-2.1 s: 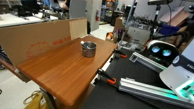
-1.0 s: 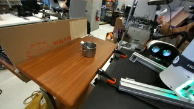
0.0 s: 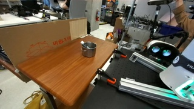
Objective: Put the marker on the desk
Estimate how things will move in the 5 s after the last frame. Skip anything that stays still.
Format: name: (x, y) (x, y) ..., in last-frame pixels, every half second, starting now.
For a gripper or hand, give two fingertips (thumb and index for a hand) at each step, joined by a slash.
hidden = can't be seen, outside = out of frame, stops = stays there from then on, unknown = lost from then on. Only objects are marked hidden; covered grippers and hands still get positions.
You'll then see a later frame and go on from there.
human hand: outside (176, 2)/(173, 2) (178, 6)/(174, 7) (179, 11)/(175, 11) (180, 16)/(176, 16) (182, 19)/(178, 20) (185, 21)/(180, 21) (187, 20)/(183, 21) (189, 18)/(185, 19) (188, 17)/(184, 18) (188, 16)/(184, 17)
gripper: outside outside (110, 8)/(107, 6) (105, 18)/(102, 19) (101, 25)/(99, 28) (98, 32)/(96, 36) (93, 36)/(92, 40) (90, 40)/(88, 45) (88, 41)/(87, 47) (88, 41)/(87, 47) (88, 41)/(87, 44)

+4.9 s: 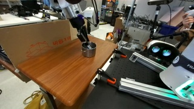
white marker with black cap: (89, 47) (89, 47) (90, 46) (90, 45) (89, 40) (92, 38) (95, 36) (98, 35) (96, 38) (96, 41) (96, 43)
human hand: (188, 16)/(184, 17) (187, 17)/(183, 17) (187, 16)/(183, 16) (186, 14)/(182, 15) (182, 9)/(178, 9) (178, 12)/(174, 13) (174, 19)/(170, 19) (169, 26)/(165, 26) (169, 30)/(165, 31) (170, 35)/(166, 36) (170, 37)/(166, 38)
gripper: (88, 41)/(87, 45) (88, 41)/(88, 45) (88, 41)/(88, 43) (88, 41)/(87, 43) (88, 37)/(87, 38) (92, 24)/(91, 25) (98, 21)/(97, 21) (99, 27)/(98, 27) (96, 34)/(95, 34) (95, 37)/(93, 38) (94, 41)/(93, 41)

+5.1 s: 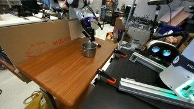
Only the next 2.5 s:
human hand: (170, 37)/(166, 38) (170, 36)/(166, 38) (172, 28)/(168, 30) (177, 17)/(173, 18) (176, 18)/(172, 19) (166, 38)/(163, 38)
gripper: (94, 41)/(92, 41) (95, 38)/(90, 40) (95, 36)/(88, 38) (91, 28)/(85, 29) (93, 21)/(87, 21) (95, 21)/(89, 22)

